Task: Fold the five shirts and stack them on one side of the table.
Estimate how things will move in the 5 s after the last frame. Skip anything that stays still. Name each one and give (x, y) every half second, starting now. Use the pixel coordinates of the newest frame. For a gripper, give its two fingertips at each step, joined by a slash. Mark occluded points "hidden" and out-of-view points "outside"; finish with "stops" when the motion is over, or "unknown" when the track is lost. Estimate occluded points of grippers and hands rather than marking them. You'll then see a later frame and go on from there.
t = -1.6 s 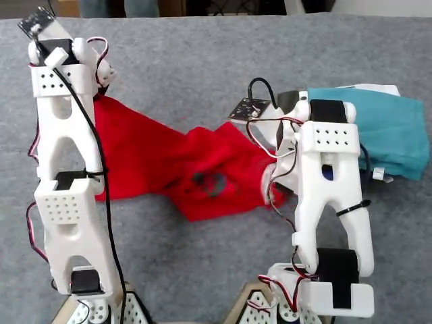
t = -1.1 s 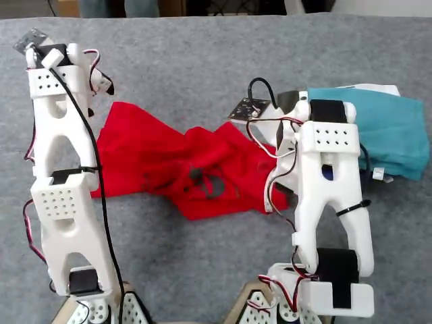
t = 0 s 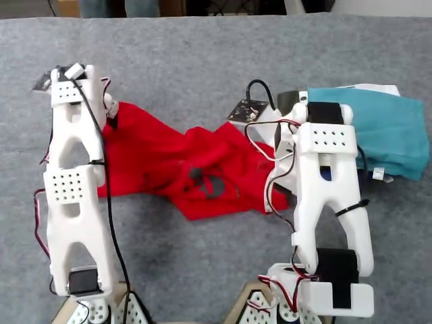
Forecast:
red t-shirt: (184, 165) (184, 165) (184, 165) (184, 165) (184, 165) (184, 165) (184, 165) (181, 165) (176, 166) (167, 173) (160, 179)
left gripper: (115, 128)/(99, 135) (110, 132)/(100, 136) (108, 134)/(99, 137) (108, 132)/(96, 137) (107, 122)/(94, 131) (109, 131)/(96, 138) (106, 139)/(99, 141) (90, 134)/(84, 136) (72, 139)/(67, 142) (58, 198)/(54, 201) (50, 217)/(45, 220)
right gripper: (286, 188)/(292, 186) (286, 188)/(292, 186) (286, 188)/(292, 186) (286, 188)/(292, 186) (286, 188)/(292, 186) (286, 188)/(292, 186) (286, 188)/(292, 186) (284, 175)/(295, 171) (271, 157)/(288, 152) (219, 133)/(236, 129) (210, 131)/(226, 127)

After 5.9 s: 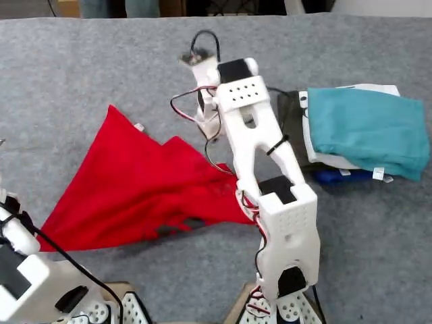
red t-shirt: (150, 190) (150, 190) (150, 190) (150, 192) (150, 192) (168, 163) (194, 107) (215, 144) (182, 168) (164, 144) (165, 155)
left gripper: (36, 233)/(32, 236) (36, 233)/(32, 236) (36, 233)/(32, 236) (41, 239)/(36, 242) (44, 239)/(39, 243) (46, 191)/(41, 195) outside (4, 201)/(0, 205) (27, 135)/(21, 138) (37, 61)/(30, 63) (59, 88)/(53, 91)
right gripper: (212, 138)/(228, 132) (188, 141)/(205, 135) (165, 144)/(181, 138) (167, 147)/(178, 142) (174, 141)/(179, 138) (191, 82)/(196, 79) (278, 20)/(289, 17) (390, 8)/(404, 6) (276, 9)/(286, 8) (217, 5)/(224, 3) (208, 46)/(214, 43)

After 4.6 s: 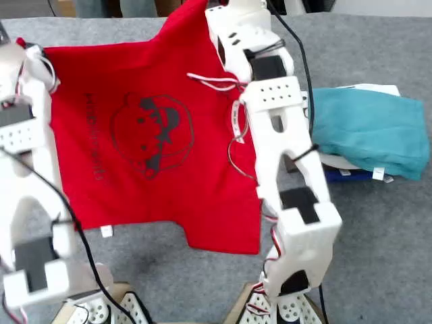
red t-shirt: (162, 138) (166, 159) (169, 174) (168, 179) (167, 182) stops
left gripper: (38, 47)/(31, 49) (64, 98)/(58, 101) (79, 140)/(74, 144) (77, 171)/(72, 174) (74, 194)/(68, 197) (73, 197)/(67, 202) (76, 191)/(67, 198) (78, 172)/(69, 181) (80, 153)/(71, 164) (83, 151)/(73, 167) (83, 151)/(73, 167)
right gripper: (211, 3)/(217, 1) (207, 56)/(214, 54) (212, 103)/(219, 101) (232, 149)/(238, 146) (249, 193)/(255, 190) (254, 214)/(263, 209) (248, 215)/(260, 208) (228, 201)/(242, 194) (209, 188)/(224, 180) (200, 194)/(215, 186) (192, 229)/(207, 219)

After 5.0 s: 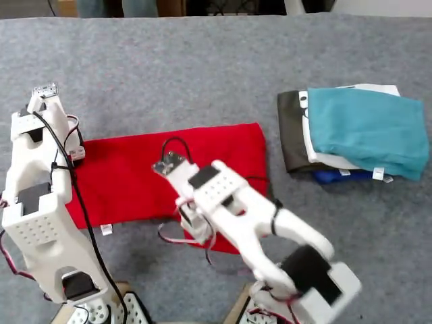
left gripper: (83, 151)/(73, 167) (83, 151)/(73, 167) (83, 151)/(73, 167) (83, 151)/(73, 167) (83, 151)/(73, 167) (83, 151)/(73, 167) (80, 146)/(70, 164) (79, 170)/(70, 185) (70, 169)/(62, 184) (76, 155)/(67, 170) (71, 149)/(62, 165)
right gripper: (192, 229)/(207, 219) (202, 248)/(213, 236) (204, 244)/(216, 233) (206, 240)/(218, 229) (212, 244)/(223, 235) (218, 249)/(227, 241) (235, 190)/(248, 182) (234, 140)/(249, 134) (242, 136)/(257, 132) (257, 142)/(267, 138) (243, 152)/(255, 145)

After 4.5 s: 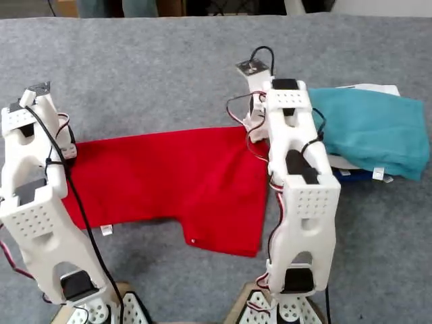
red t-shirt: (166, 184) (166, 184) (166, 184) (166, 184) (166, 184) (166, 184) (164, 180) (160, 176) stops
left gripper: (76, 155)/(67, 170) (71, 149)/(62, 165) (72, 150)/(63, 167) (90, 153)/(79, 171) (90, 153)/(79, 171) (90, 153)/(79, 171) (90, 153)/(79, 171) (90, 153)/(79, 171) (90, 153)/(79, 171) (90, 151)/(78, 170) (46, 154)/(36, 173)
right gripper: (257, 142)/(267, 138) (243, 152)/(255, 145) (231, 199)/(242, 187) (222, 248)/(229, 233) (216, 259)/(221, 249) (213, 248)/(217, 241) (207, 215)/(211, 210) (204, 185)/(209, 181) (201, 160)/(211, 154) (206, 167)/(219, 156) (199, 191)/(211, 180)

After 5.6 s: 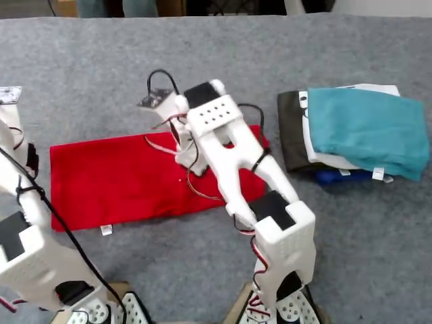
red t-shirt: (159, 176) (159, 176) (141, 176) (110, 177) (97, 178) (114, 177) (131, 176) (139, 176) stops
left gripper: (37, 162)/(28, 182) (66, 185)/(43, 193) (53, 186)/(32, 189) (12, 173)/(5, 177) (3, 171)/(0, 175) (75, 160)/(70, 165) (141, 163)/(136, 167) (184, 171)/(178, 174) (196, 170)/(180, 164) (120, 120)/(103, 127) (47, 140)/(33, 157)
right gripper: (196, 175)/(208, 166) (201, 182)/(211, 174) (200, 180)/(211, 171) (196, 171)/(208, 161) (237, 115)/(253, 106) (290, 95)/(308, 88) (315, 95)/(333, 89) (321, 96)/(340, 90) (321, 96)/(340, 90) (241, 110)/(258, 101) (155, 155)/(170, 142)

